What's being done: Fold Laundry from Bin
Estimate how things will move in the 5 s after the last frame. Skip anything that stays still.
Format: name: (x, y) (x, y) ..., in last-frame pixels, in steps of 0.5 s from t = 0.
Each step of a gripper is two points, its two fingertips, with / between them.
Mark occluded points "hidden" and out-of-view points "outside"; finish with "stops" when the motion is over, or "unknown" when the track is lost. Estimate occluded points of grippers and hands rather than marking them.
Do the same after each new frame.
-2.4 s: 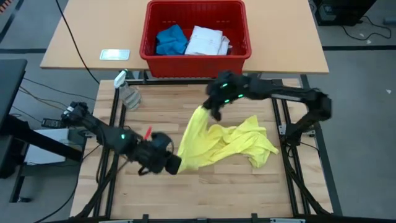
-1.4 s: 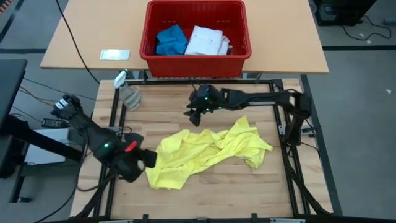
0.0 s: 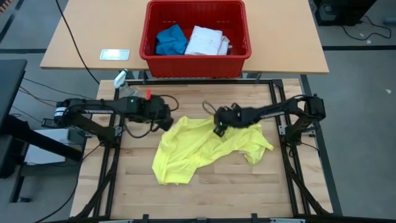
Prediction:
yellow T-shirt: (205, 146) (205, 145) (204, 144) (204, 144) (205, 144) (206, 148) (206, 152) (207, 159) (209, 169) (210, 180) (210, 180)
robot's left gripper: (159, 113)/(164, 116) (179, 143)/(182, 146) (169, 151)/(173, 154) (175, 166)/(177, 171) (177, 185)/(179, 190) (172, 181)/(172, 182) (178, 187)/(178, 192) (177, 188)/(178, 189) (161, 204)/(161, 204) (166, 182)/(166, 188) (187, 164)/(188, 168)
robot's right gripper: (219, 120)/(223, 115) (214, 127)/(217, 122) (226, 156)/(227, 149) (228, 157)/(227, 150) (229, 157)/(229, 157) (233, 167)/(233, 167) (232, 174)/(232, 174) (240, 184)/(240, 184) (236, 208)/(236, 205) (237, 190)/(239, 184) (224, 159)/(228, 155)

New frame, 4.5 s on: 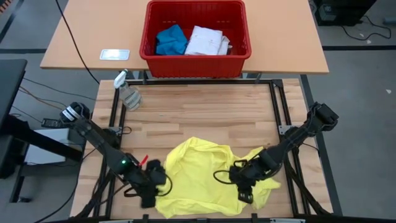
yellow T-shirt: (210, 180) (210, 180) (206, 167) (203, 159) (203, 159) (203, 158) (205, 151) (205, 149) (205, 149) (205, 149) (204, 158)
robot's left gripper: (166, 182)/(166, 188) (187, 164)/(188, 168) (162, 144)/(164, 147) (168, 141)/(171, 144) (176, 145)/(178, 148) (178, 134)/(180, 138) (177, 127)/(179, 130) (181, 136)/(182, 140) (177, 143)/(178, 147) (173, 148)/(173, 152) (157, 157)/(157, 161)
robot's right gripper: (237, 190)/(239, 184) (224, 159)/(228, 155) (225, 130)/(229, 127) (227, 128)/(230, 124) (251, 150)/(252, 146) (252, 149)/(253, 149) (257, 120)/(258, 119) (250, 141)/(253, 138) (240, 145)/(242, 141) (242, 161)/(245, 157) (251, 196)/(254, 193)

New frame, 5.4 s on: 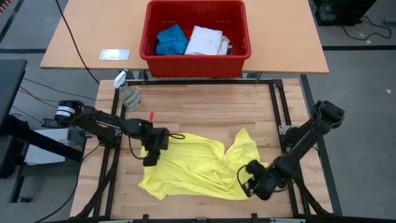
yellow T-shirt: (202, 167) (202, 167) (200, 162) (197, 156) (194, 155) (194, 155) (193, 155) (191, 154) (192, 153) (195, 154) (198, 154)
robot's left gripper: (160, 155)/(159, 159) (167, 145)/(168, 149) (167, 147)/(168, 150) (154, 142)/(156, 145) (179, 135)/(180, 137) (203, 138)/(204, 139) (203, 142)/(203, 142) (197, 132)/(197, 132) (195, 129)/(195, 129) (194, 125)/(194, 125) (189, 133)/(189, 133)
robot's right gripper: (249, 184)/(252, 182) (248, 149)/(252, 146) (247, 132)/(248, 131) (251, 120)/(252, 119) (240, 135)/(242, 134) (238, 153)/(238, 153) (243, 158)/(243, 158) (246, 163)/(246, 163) (248, 163)/(248, 163) (255, 176)/(255, 176) (257, 178)/(257, 178)

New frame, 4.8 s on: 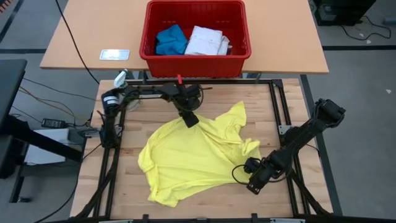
yellow T-shirt: (197, 154) (198, 155) (197, 159) (196, 161) (199, 161) (205, 159) (208, 158) (209, 158) (209, 157) (205, 148) (205, 147)
robot's left gripper: (191, 121)/(191, 121) (180, 147)/(180, 147) (167, 170)/(167, 170) (163, 171)/(163, 171) (172, 160)/(172, 160) (167, 166)/(167, 166) (156, 146)/(158, 147) (151, 149)/(159, 153) (151, 140)/(152, 140) (147, 119)/(147, 119) (145, 115)/(151, 117)
robot's right gripper: (254, 181)/(254, 181) (254, 163)/(254, 163) (258, 157)/(258, 157) (256, 171)/(256, 171) (232, 131)/(232, 131) (251, 111)/(251, 111) (239, 113)/(239, 113) (230, 116)/(232, 113) (234, 116)/(235, 114) (244, 105)/(244, 105) (237, 105)/(238, 104)

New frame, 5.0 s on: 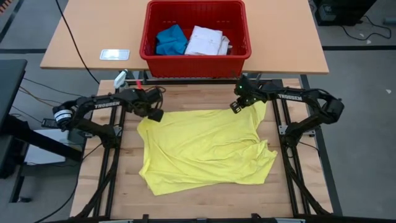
robot's left gripper: (145, 115)/(151, 117) (153, 127)/(160, 130) (147, 136)/(154, 139) (139, 148)/(143, 150) (154, 155)/(157, 157) (141, 193)/(145, 195) (147, 187)/(151, 189) (153, 189)/(155, 191) (154, 189)/(154, 189) (150, 185)/(150, 185) (147, 184)/(147, 184)
robot's right gripper: (237, 105)/(238, 104) (240, 120)/(240, 120) (241, 109)/(241, 109) (237, 139)/(237, 139) (226, 144)/(226, 143) (237, 152)/(238, 150) (237, 154)/(238, 153) (240, 164)/(241, 163) (249, 166)/(249, 166) (255, 182)/(256, 180) (259, 181)/(259, 180)

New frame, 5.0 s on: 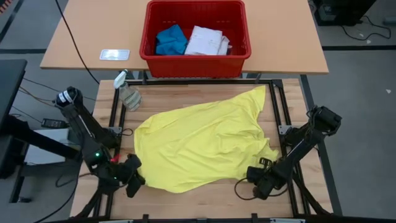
yellow T-shirt: (205, 142) (209, 158) (212, 167) (212, 167) (212, 167) (212, 166) (211, 160) (209, 154) (209, 150) (205, 150) (190, 151)
robot's left gripper: (147, 184)/(147, 184) (135, 201)/(135, 201) (138, 213)/(138, 218) (149, 192)/(151, 198) (153, 170)/(156, 175) (158, 160)/(161, 165) (155, 157)/(160, 161) (155, 142)/(159, 145) (156, 134)/(160, 136) (147, 150)/(151, 152) (138, 146)/(143, 149)
robot's right gripper: (259, 181)/(259, 180) (281, 207)/(281, 207) outside (277, 217)/(277, 213) (264, 168)/(266, 162) (243, 145)/(245, 140) (240, 133)/(243, 129) (243, 123)/(247, 120) (241, 133)/(245, 131) (239, 143)/(243, 140) (224, 144)/(227, 140)

